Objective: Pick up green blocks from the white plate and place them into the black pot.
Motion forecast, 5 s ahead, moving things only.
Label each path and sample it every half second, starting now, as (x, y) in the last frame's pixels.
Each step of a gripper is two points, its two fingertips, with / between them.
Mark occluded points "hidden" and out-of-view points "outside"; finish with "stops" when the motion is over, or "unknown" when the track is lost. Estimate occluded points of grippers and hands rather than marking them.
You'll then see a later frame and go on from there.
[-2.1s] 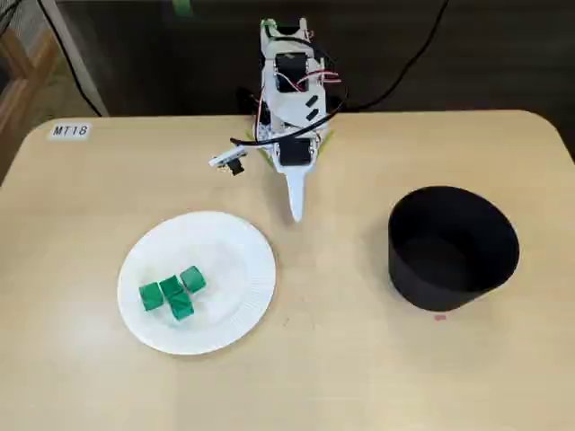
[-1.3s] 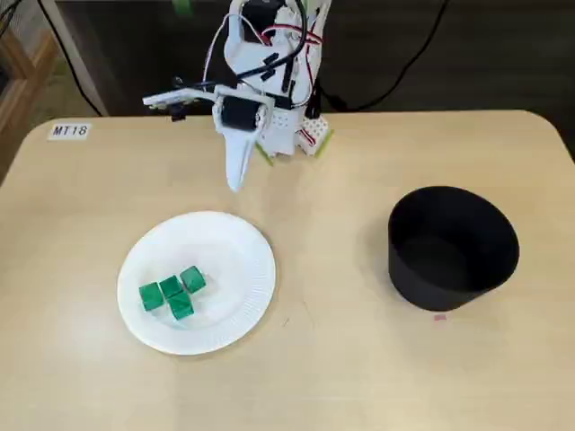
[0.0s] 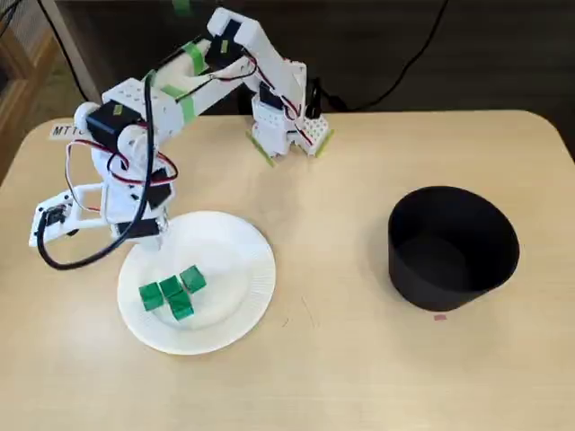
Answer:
green block: (151, 296) (151, 296) (151, 296) (151, 296) (150, 297) (176, 271) (316, 224) (456, 217) (450, 245) (456, 274) (458, 277)
gripper: (156, 247)/(156, 247) (157, 271)/(161, 297) (147, 272)/(151, 305) (145, 274)/(148, 306) (148, 286)/(149, 301) (139, 290)/(137, 303) (402, 221)/(416, 224) (447, 227)/(462, 232) (443, 225)/(459, 231) (427, 230)/(433, 232) (279, 241)/(279, 241)

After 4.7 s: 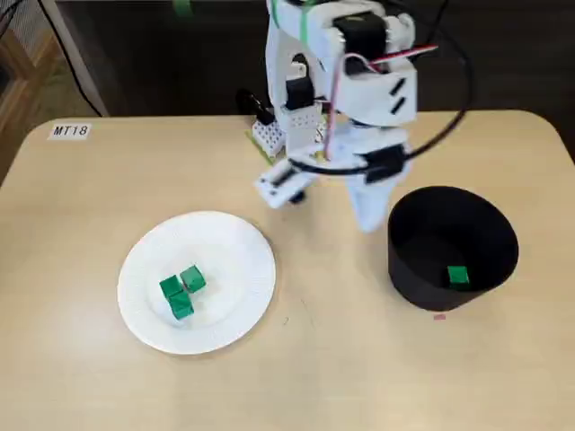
green block: (181, 305) (181, 305) (181, 305) (181, 305) (181, 305) (182, 305) (168, 310) (324, 273) (526, 223) (456, 249) (450, 267)
gripper: (355, 232)/(355, 232) (246, 245)/(246, 245) (213, 247)/(197, 252) (206, 262)/(171, 277) (199, 272)/(161, 293) (198, 284)/(164, 306) (187, 304)/(174, 312) (270, 283)/(266, 287) (527, 241)/(549, 242) (445, 237)/(459, 245) (426, 220)/(467, 241)

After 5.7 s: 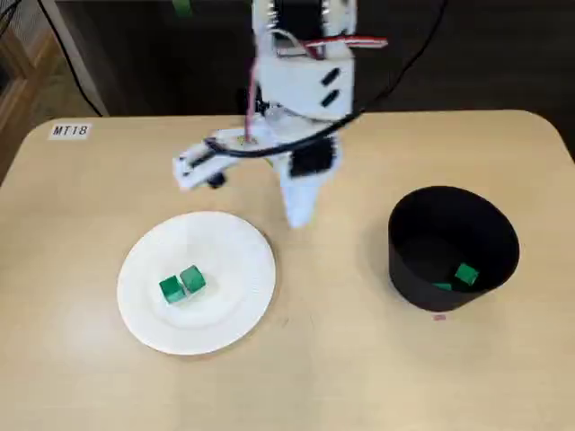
green block: (172, 289) (172, 289) (172, 289) (172, 289) (174, 289) (171, 286) (185, 280) (279, 245) (436, 197) (447, 236) (445, 258)
gripper: (301, 225)/(301, 225) (175, 230)/(175, 230) (171, 256)/(173, 265) (162, 253)/(171, 301) (165, 265)/(175, 311) (167, 274)/(171, 295) (160, 282)/(160, 295) (326, 239)/(325, 245) (441, 185)/(452, 192) (456, 219)/(468, 226) (445, 222)/(478, 239)

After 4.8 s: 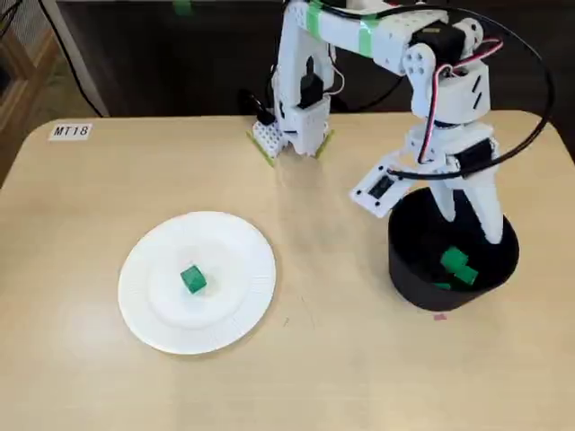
green block: (454, 260) (433, 254) (420, 251) stops
green block: (192, 279) (192, 279) (192, 279) (192, 279) (192, 279) (192, 279) (199, 277) (181, 280) (229, 268) (341, 240) (459, 208)
gripper: (454, 220)/(496, 242) (343, 220)/(343, 220) (233, 210)/(232, 210) (227, 213)/(191, 232) (203, 244)/(164, 278) (208, 244)/(173, 277) (203, 260)/(193, 269) (186, 271)/(176, 280) (186, 268)/(173, 276) (491, 159)/(507, 153) (444, 220)/(457, 220)

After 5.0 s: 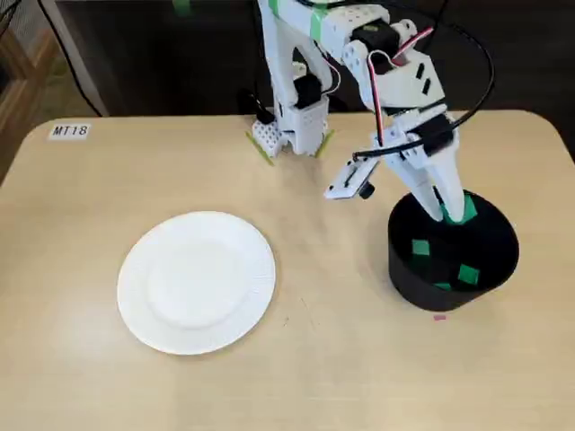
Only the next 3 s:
green block: (459, 208) (455, 225) (451, 242) (447, 259) stops
gripper: (444, 220)/(457, 220) (428, 225)/(478, 229) (369, 176)/(369, 176) (296, 166)/(296, 166) (303, 199)/(303, 199) (298, 212)/(298, 212) (299, 212)/(299, 212)

